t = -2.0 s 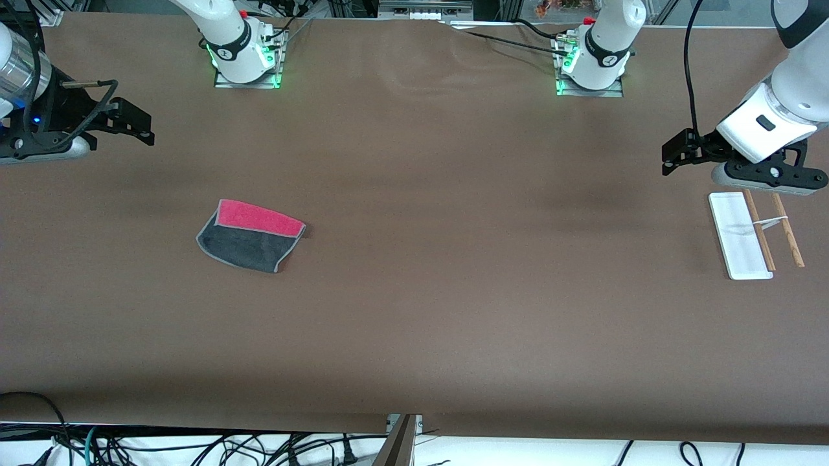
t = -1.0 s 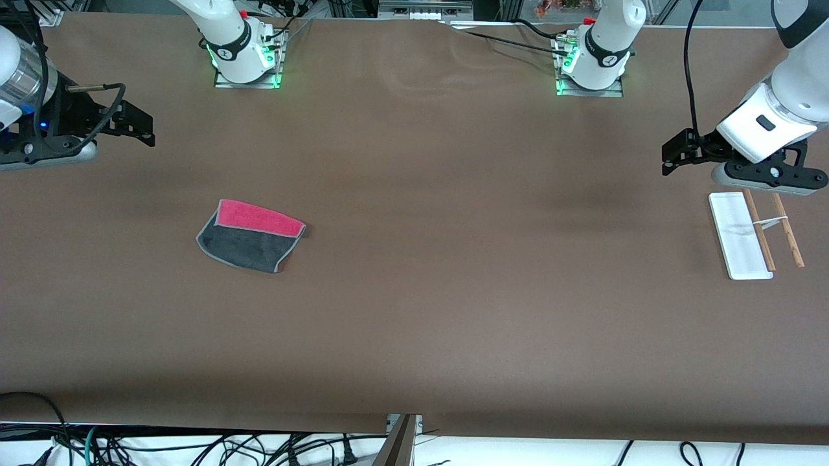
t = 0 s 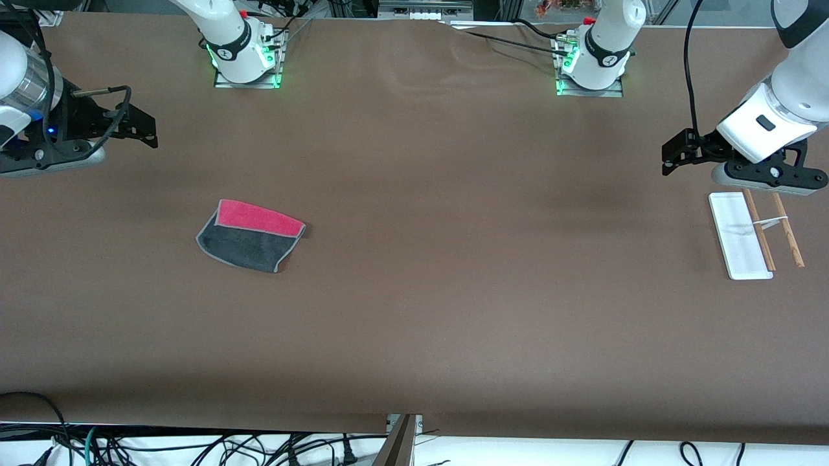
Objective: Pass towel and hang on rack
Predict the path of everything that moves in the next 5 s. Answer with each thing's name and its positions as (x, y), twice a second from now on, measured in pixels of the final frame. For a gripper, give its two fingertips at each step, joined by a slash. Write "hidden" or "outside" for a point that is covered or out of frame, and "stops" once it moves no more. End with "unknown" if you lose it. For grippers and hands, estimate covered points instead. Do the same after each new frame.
robot's left gripper: (666, 171)/(718, 178) (666, 171)/(718, 178) (666, 171)/(718, 178) (666, 171)/(718, 178) (666, 171)/(718, 178) (660, 167)/(711, 175) (644, 157)/(695, 166) (633, 156)/(681, 166) (641, 156)/(692, 167) (638, 156)/(691, 168) (645, 163)/(697, 173)
robot's right gripper: (101, 152)/(153, 143) (100, 155)/(152, 146) (103, 157)/(155, 148) (122, 189)/(170, 180) (145, 243)/(184, 232) (171, 248)/(205, 237) (185, 248)/(211, 239) (199, 247)/(205, 244) (202, 246)/(203, 245) (202, 244)/(202, 244) (223, 224)/(224, 224)

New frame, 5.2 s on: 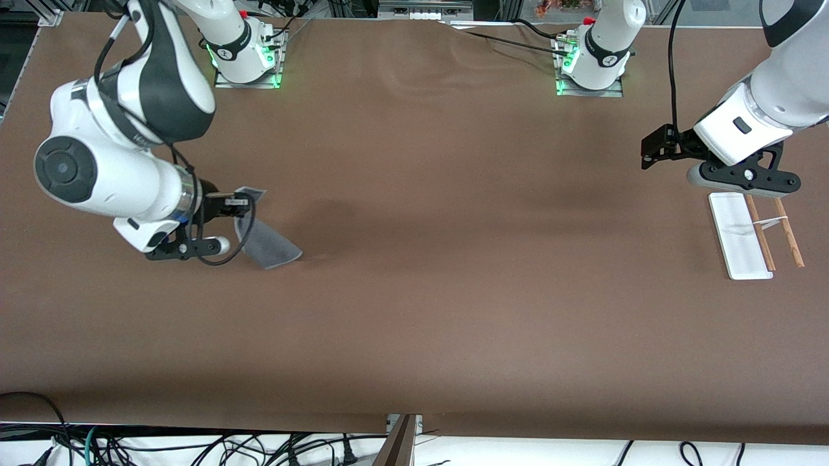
pink and grey towel: (264, 236) (340, 203) (393, 193) (446, 184) (453, 185) (453, 185) (451, 184) (449, 179) (452, 187) (487, 209) (601, 232)
robot's left gripper: (645, 164)/(697, 172) (613, 158)/(659, 171) (559, 177)/(594, 203) (491, 168)/(513, 202) (477, 160)/(490, 202) (470, 161)/(477, 203) (471, 175)/(476, 216) (458, 188)/(459, 202) (463, 199)/(463, 200) (494, 212)/(494, 213) (625, 237)/(625, 239)
robot's right gripper: (240, 211)/(241, 211) (325, 176)/(326, 177) (401, 165)/(402, 165) (443, 158)/(444, 158) (450, 158)/(450, 158) (450, 158)/(451, 158) (450, 158)/(451, 158) (450, 158)/(451, 158) (449, 157)/(452, 160) (423, 157)/(446, 181) (352, 173)/(386, 195)

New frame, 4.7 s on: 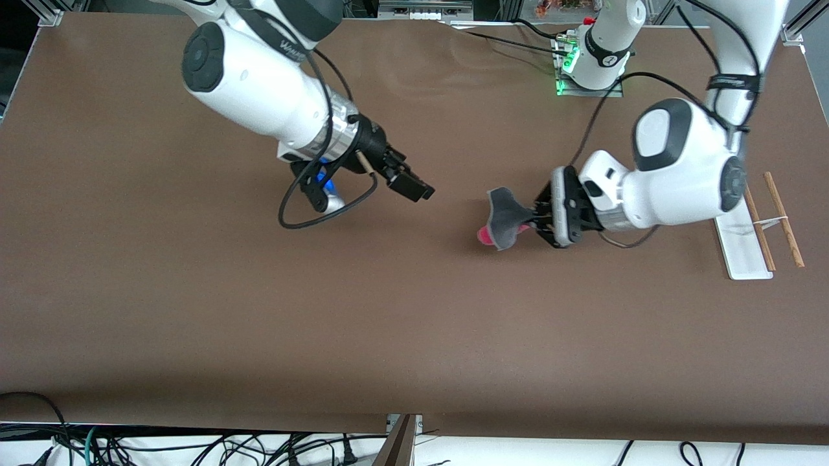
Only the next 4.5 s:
pink and grey towel: (505, 219) (656, 240) (747, 230) (774, 220) stops
robot's left gripper: (526, 221)/(526, 222) (681, 240)/(681, 242) (787, 225)/(788, 226) (823, 213)/(823, 214) (819, 213)/(821, 216) (827, 201)/outside outside (760, 203)/(795, 238) (687, 203)/(735, 224) (670, 197)/(722, 202)
robot's right gripper: (401, 163)/(427, 193) (317, 177)/(355, 194) (213, 181)/(259, 185) (134, 172)/(181, 170) (117, 165)/(167, 162) (103, 157)/(155, 155) stops

